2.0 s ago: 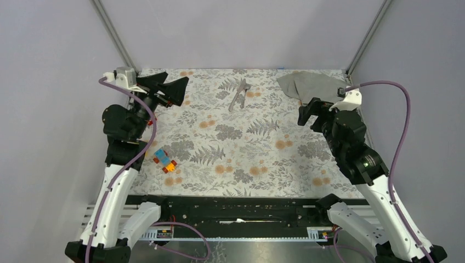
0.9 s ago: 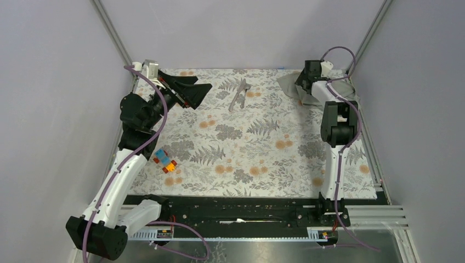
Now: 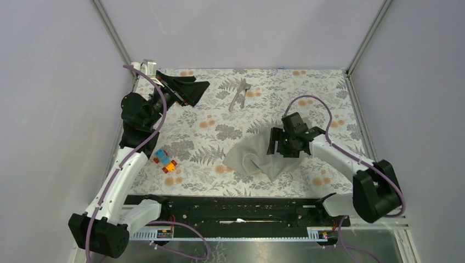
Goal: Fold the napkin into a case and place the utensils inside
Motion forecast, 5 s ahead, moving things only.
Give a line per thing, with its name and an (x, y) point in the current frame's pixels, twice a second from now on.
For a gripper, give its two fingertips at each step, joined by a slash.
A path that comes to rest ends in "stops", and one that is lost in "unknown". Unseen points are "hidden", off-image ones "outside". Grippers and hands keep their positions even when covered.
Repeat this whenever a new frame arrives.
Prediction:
grey cloth napkin: (269, 150) (273, 149) (273, 149) (273, 149) (273, 149) (274, 148) (266, 130) (259, 109) (287, 136) (297, 142) (299, 142)
robot's left gripper: (196, 77)/(209, 81) (224, 102)/(240, 102) (230, 138)/(242, 136) (229, 152)/(239, 153) (225, 157)/(234, 157) (230, 155)/(230, 155) (228, 110)/(228, 110) (205, 80)/(205, 80) (253, 71)/(253, 71) (254, 80)/(269, 87) (250, 101)/(268, 102)
robot's right gripper: (268, 153)/(283, 155) (301, 115)/(318, 122) (297, 130)/(308, 132) (299, 129)/(304, 130) (297, 130)/(306, 131) (303, 129)/(304, 129) (322, 94)/(322, 94) (355, 93)/(355, 93) (359, 81)/(359, 81) (344, 85)/(355, 87) (311, 112)/(329, 121)

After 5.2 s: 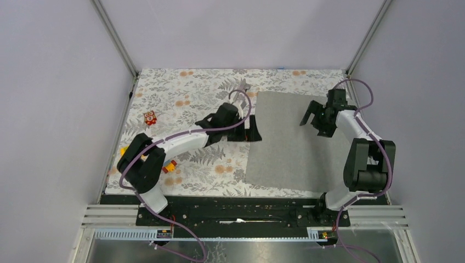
robot's left gripper: (245, 137)/(262, 137) (238, 146)/(254, 147) (239, 149)/(254, 150) (244, 149)/(259, 151) (241, 145)/(255, 148) (239, 148)/(253, 152) (240, 148)/(254, 151) (240, 149)/(253, 152) (240, 149)/(255, 151) (235, 143)/(251, 146) (233, 142)/(249, 143)
robot's right gripper: (300, 125)/(317, 134) (286, 131)/(301, 140) (278, 118)/(293, 125) (348, 147)/(358, 167) (343, 167)/(349, 187) (347, 176)/(347, 178) (358, 183)/(359, 188) (352, 157)/(358, 172) (310, 92)/(322, 104) (267, 93)/(277, 103) (263, 84)/(272, 94)

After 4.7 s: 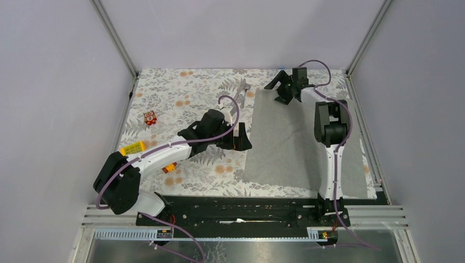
grey cloth napkin: (304, 142) (303, 140) (303, 140) (303, 140) (300, 141) (298, 140) (295, 141) (294, 141) stops
robot's left gripper: (235, 144)/(251, 146) (232, 141)/(248, 142) (242, 146)/(256, 145) (254, 155)/(267, 154) (246, 158)/(260, 158) (247, 153)/(262, 153) (237, 132)/(251, 130) (230, 132)/(244, 130) (228, 132)/(242, 129) (231, 137)/(244, 134) (233, 138)/(245, 134)
robot's right gripper: (265, 89)/(275, 99) (261, 82)/(270, 92) (297, 81)/(310, 92) (325, 90)/(338, 101) (322, 91)/(334, 102) (311, 89)/(323, 99) (265, 86)/(278, 94) (256, 90)/(268, 97) (251, 84)/(264, 92) (305, 79)/(318, 90) (302, 93)/(313, 103)

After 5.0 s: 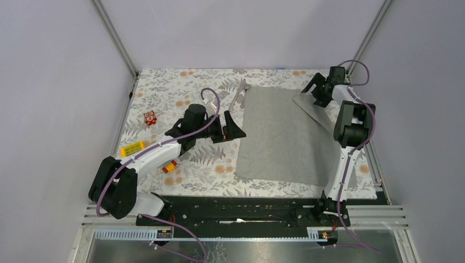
robot's left gripper: (233, 138)/(245, 134) (233, 140)/(246, 136) (233, 141)/(246, 137) (234, 141)/(246, 137) (233, 139)/(245, 135) (230, 143)/(242, 141) (228, 145)/(240, 143) (226, 146)/(238, 145) stops
robot's right gripper: (302, 92)/(314, 103) (312, 86)/(323, 96) (320, 85)/(331, 96) (326, 90)/(339, 100) (329, 90)/(345, 100) (325, 127)/(340, 140) (334, 139)/(348, 154) (344, 143)/(357, 158) (362, 167)/(368, 180) (356, 175)/(362, 191) (356, 178)/(360, 194)

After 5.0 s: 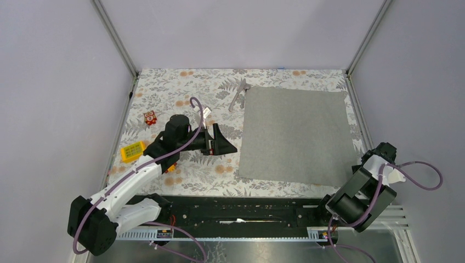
robot's left gripper: (227, 149)/(237, 149) (227, 149)/(238, 149) (227, 149)/(238, 149) (224, 156)/(239, 152) (225, 177)/(241, 166) (233, 178)/(243, 169) (238, 179)/(242, 175) (235, 179)/(243, 172) (235, 179)/(242, 171) (234, 178)/(240, 172) (235, 171)/(235, 171)
robot's right gripper: (356, 178)/(360, 194) (357, 177)/(361, 191) (360, 179)/(361, 182) (357, 181)/(357, 181) (351, 183)/(351, 183) (350, 179)/(350, 179) stops

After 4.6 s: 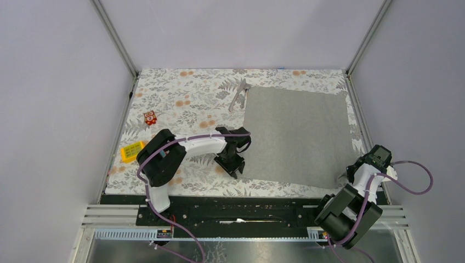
grey cloth napkin: (296, 137) (297, 133) (297, 129) (300, 103) (294, 110) (286, 130) (284, 131) (282, 124) (282, 127) (283, 130) (284, 132)
robot's left gripper: (234, 177)/(239, 173) (234, 169)/(234, 169) (240, 152)/(240, 152) (256, 87)/(256, 87) (212, 39)/(212, 39) (216, 51)/(216, 51) (230, 84)/(230, 84) (237, 92)/(237, 92) (236, 114)/(236, 114) (237, 142)/(237, 142) (236, 147)/(236, 147)
robot's right gripper: (349, 178)/(349, 178) (349, 174)/(349, 174) (348, 152)/(348, 152) (370, 84)/(370, 84) (395, 41)/(395, 41) (382, 70)/(382, 70) (338, 88)/(338, 88) (332, 91)/(332, 91) (338, 111)/(338, 111) (338, 134)/(338, 134) (344, 134)/(344, 134)

